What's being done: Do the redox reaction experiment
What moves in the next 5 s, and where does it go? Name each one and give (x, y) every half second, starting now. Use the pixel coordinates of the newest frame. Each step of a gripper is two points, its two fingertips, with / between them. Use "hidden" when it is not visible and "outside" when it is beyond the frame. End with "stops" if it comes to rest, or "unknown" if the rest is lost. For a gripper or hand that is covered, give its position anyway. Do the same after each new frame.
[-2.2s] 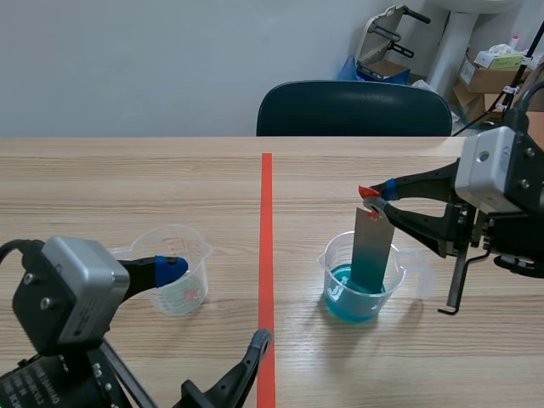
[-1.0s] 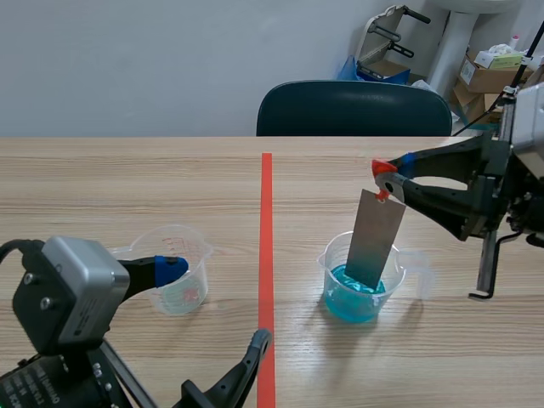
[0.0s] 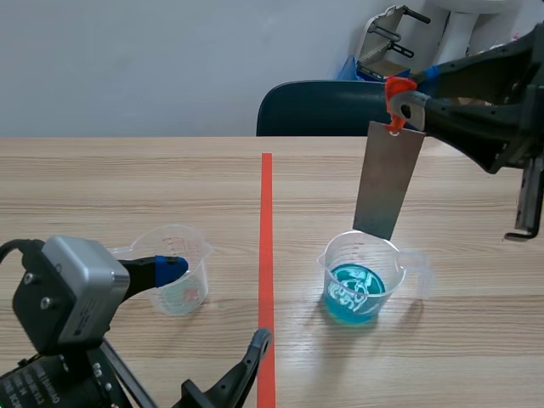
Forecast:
metal plate with red tab: (388, 178) (385, 167) stops
robot's left gripper: (185, 271)/(259, 330) (185, 271)/(259, 330) (185, 271)/(259, 330) (185, 271)/(259, 330) (185, 271)/(259, 330) (185, 271)/(259, 330) (185, 271)/(259, 330) (185, 271)/(259, 330) (185, 271)/(259, 330) (185, 271)/(259, 330) (209, 267)/(249, 299)
robot's right gripper: (406, 90)/(406, 88) (406, 58)/(407, 55) stops

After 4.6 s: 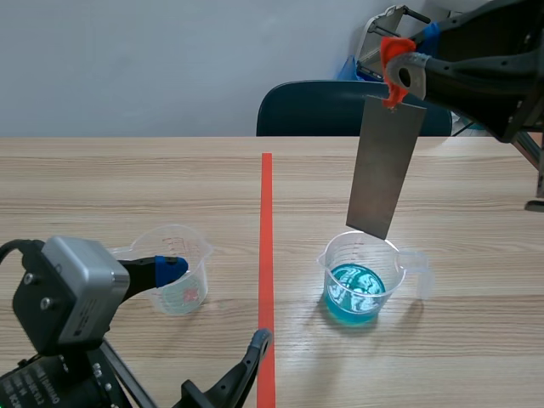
robot's left gripper: (185, 271)/(259, 330) (223, 262)/(248, 282) (277, 248)/(277, 248) (317, 234)/(317, 234) (325, 232)/(325, 232) (322, 234)/(322, 234) (276, 264)/(276, 264) (225, 300)/(225, 300) (198, 288)/(251, 337) (191, 281)/(260, 345) (192, 280)/(262, 347)

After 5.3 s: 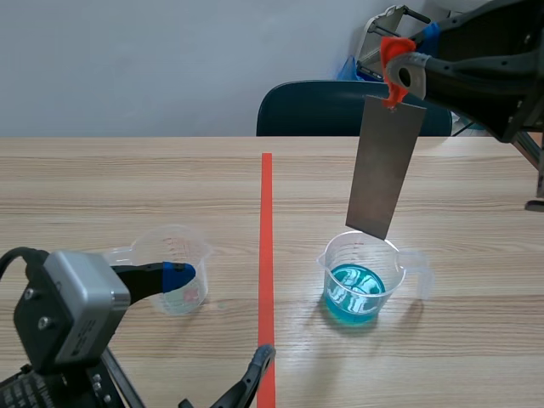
metal plate with red tab: (385, 165) (385, 165) (385, 165) (385, 165) (385, 165) (385, 165) (385, 165) (384, 170) (382, 188) (384, 201) (372, 227)
robot's right gripper: (404, 57)/(404, 55) (404, 57)/(404, 55) (404, 57)/(404, 55) (404, 57)/(404, 55) (403, 58)/(404, 56) (403, 58)/(404, 56) (403, 58)/(404, 56) (403, 60)/(404, 58) (393, 91)/(393, 89) (395, 116)/(396, 114) (380, 155)/(380, 153)

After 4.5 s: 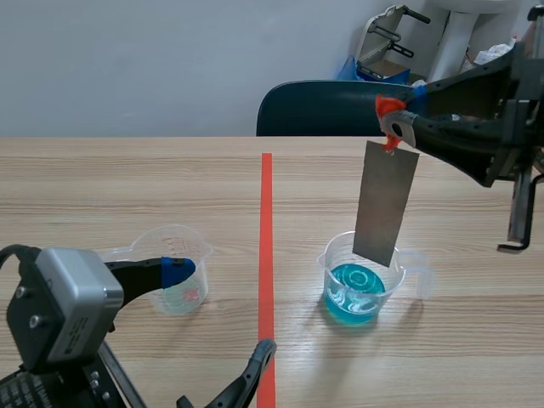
metal plate with red tab: (384, 201) (372, 227) (363, 249) (366, 252) stops
robot's right gripper: (395, 116)/(396, 114) (380, 155)/(380, 153) (367, 187)/(367, 185) (366, 195)/(367, 194) stops

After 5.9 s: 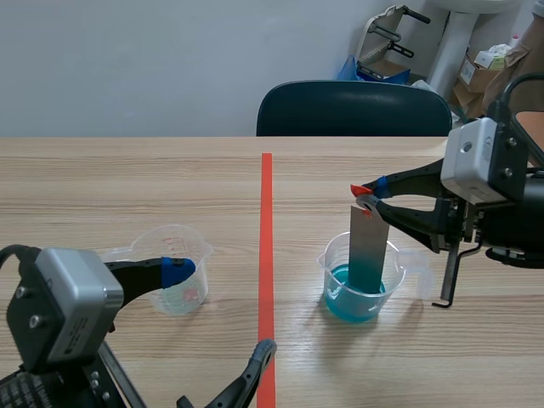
metal plate with red tab: (366, 252) (366, 252) (366, 252) (366, 252) (366, 252) (366, 252) (366, 252) (365, 238) (364, 220) (364, 202) (370, 183)
robot's right gripper: (366, 195)/(367, 194) (366, 195)/(367, 194) (366, 195)/(367, 194) (366, 195)/(367, 194) (366, 195)/(367, 194) (366, 195)/(367, 194) (366, 196)/(367, 194) (363, 197)/(363, 196) (365, 155)/(365, 154) (371, 131)/(371, 129) (386, 108)/(386, 105)

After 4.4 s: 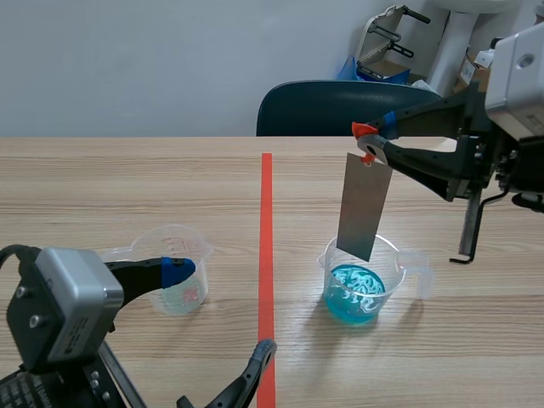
metal plate with red tab: (363, 206) (368, 187) (374, 167) (383, 166) stops
robot's right gripper: (369, 135)/(370, 133) (379, 125)/(379, 123) (398, 64)/(398, 62) (402, 58)/(403, 56) stops

